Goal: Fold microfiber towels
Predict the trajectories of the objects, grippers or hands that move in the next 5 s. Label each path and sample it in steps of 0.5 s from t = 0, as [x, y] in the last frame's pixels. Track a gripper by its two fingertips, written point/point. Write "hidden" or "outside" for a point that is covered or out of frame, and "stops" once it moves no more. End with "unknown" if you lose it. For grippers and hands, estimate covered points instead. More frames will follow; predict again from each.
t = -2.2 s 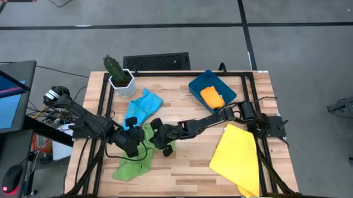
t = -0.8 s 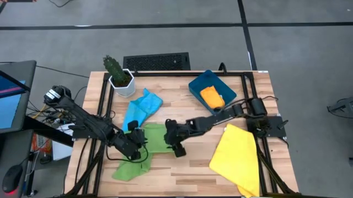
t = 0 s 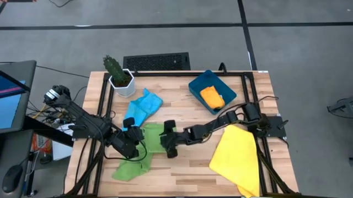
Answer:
green microfiber towel: [159, 138] [171, 134] [181, 131] [185, 130] [185, 130] [186, 130] [187, 127] [189, 127] [191, 127] stops
robot's left gripper: [144, 137]/[144, 138] [145, 135]/[145, 136] [151, 134]/[151, 135] [151, 133]/[151, 133] [151, 133]/[151, 134] [151, 133]/[151, 134] [151, 133]/[151, 134] [151, 134]/[151, 135] [155, 133]/[155, 134] [168, 135]/[168, 135] [176, 135]/[176, 135]
robot's right gripper: [161, 143]/[160, 135] [179, 139]/[179, 134] [188, 133]/[188, 128] [175, 147]/[175, 138] [173, 144]/[174, 137] [181, 122]/[181, 122] [178, 121]/[178, 121] [185, 120]/[185, 119] [211, 113]/[212, 113] [218, 116]/[218, 115] [218, 116]/[218, 116]

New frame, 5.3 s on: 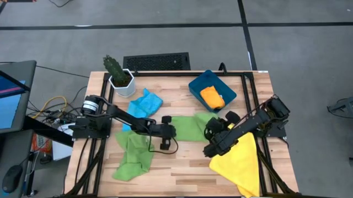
green microfiber towel: [195, 128] [195, 130] [194, 132] [188, 132] [182, 131] [181, 132] stops
robot's left gripper: [174, 135]/[174, 135] [169, 139]/[169, 139] [169, 140]/[169, 140] [165, 135]/[165, 135] [159, 134]/[159, 134] [157, 133]/[157, 133] [157, 133]/[157, 133] [158, 131]/[158, 131] [171, 136]/[171, 136] [171, 142]/[171, 142] [174, 141]/[174, 141]
robot's right gripper: [219, 118]/[219, 118] [226, 124]/[226, 123] [226, 126]/[226, 126] [197, 123]/[197, 122] [175, 126]/[175, 126] [168, 130]/[168, 129] [167, 136]/[167, 135] [165, 144]/[165, 139] [185, 141]/[187, 133] [194, 141]/[197, 135] [193, 145]/[195, 139]

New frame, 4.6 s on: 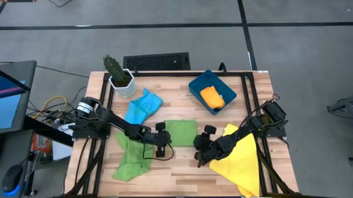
green microfiber towel: [180, 134] [180, 134] [181, 134] [180, 134] [179, 134] [177, 134] [177, 134] [174, 136] [173, 138] [172, 139] [171, 140]
robot's left gripper: [171, 142]/[171, 142] [175, 141]/[175, 141] [173, 144]/[173, 144] [173, 144]/[173, 144] [173, 144]/[173, 144] [176, 141]/[176, 141] [176, 145]/[176, 145] [177, 146]/[177, 146] [168, 146]/[168, 146] [166, 146]/[166, 146] [170, 148]/[170, 148]
robot's right gripper: [195, 141]/[197, 135] [193, 146]/[194, 140] [191, 147]/[193, 141] [193, 145]/[193, 143] [186, 139]/[186, 139] [184, 138]/[184, 137] [184, 138]/[184, 138] [179, 143]/[178, 143] [177, 145]/[177, 144] [174, 148]/[174, 147] [173, 147]/[173, 146]

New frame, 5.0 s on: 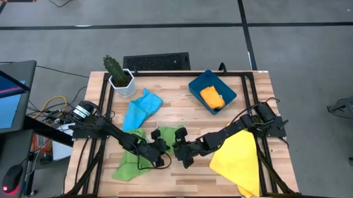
green microfiber towel: [170, 140] [170, 142] [168, 144] [168, 145] [167, 147] [165, 150] [163, 151] stops
robot's left gripper: [171, 148]/[171, 148] [173, 151]/[173, 151] [163, 150]/[163, 150] [155, 156]/[155, 156] [156, 152]/[156, 152] [157, 158]/[157, 158] [154, 160]/[154, 160] [154, 159]/[154, 159] [153, 158]/[153, 158] [152, 158]/[152, 158] [150, 159]/[150, 159]
robot's right gripper: [173, 147]/[173, 146] [172, 149]/[172, 148] [171, 151]/[171, 150] [171, 151]/[171, 150] [169, 156]/[168, 154] [166, 159]/[165, 158] [164, 160]/[163, 159] [164, 164]/[160, 158] [163, 158]/[159, 150] [170, 158]/[166, 151] [162, 152]/[159, 144]

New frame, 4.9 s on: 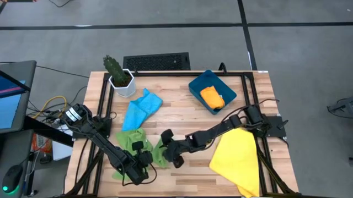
green microfiber towel: [162, 152] [162, 151] [163, 151] [163, 150] [166, 145] [170, 136] [174, 127] [192, 114] [207, 105] [214, 101] [218, 97]
robot's left gripper: [150, 159]/[150, 159] [154, 157]/[154, 157] [164, 158]/[164, 158] [157, 156]/[157, 156] [156, 156]/[156, 156] [157, 155]/[157, 155] [154, 147]/[154, 147] [149, 138]/[149, 138] [149, 131]/[149, 131] [148, 129]/[148, 129] [149, 126]/[149, 126]
robot's right gripper: [163, 154]/[159, 146] [161, 147]/[158, 139] [168, 147]/[166, 139] [169, 142]/[171, 134] [169, 145]/[171, 136] [171, 141]/[171, 140] [178, 122]/[178, 122] [194, 105]/[194, 105] [222, 98]/[222, 97] [220, 92]/[220, 91] [214, 91]/[213, 91]

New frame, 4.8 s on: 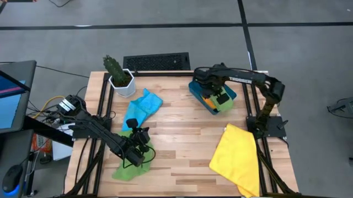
green microfiber towel: [218, 98] [216, 96] [213, 93] stops
robot's left gripper: [149, 128]/[149, 128] [149, 126]/[149, 126] [149, 126]/[149, 126] [149, 125]/[149, 125] [142, 117]/[142, 117] [141, 118]/[141, 118] [141, 118]/[141, 118] [140, 111]/[142, 113] [144, 104]/[149, 108] [144, 110]/[148, 115] [143, 113]/[146, 115]
robot's right gripper: [215, 93]/[215, 92] [210, 89]/[210, 88] [208, 89]/[207, 87] [209, 86]/[207, 80] [210, 81]/[212, 75] [215, 96]/[216, 94] [213, 99]/[214, 97] [196, 92]/[198, 87] [190, 97]/[192, 90] stops

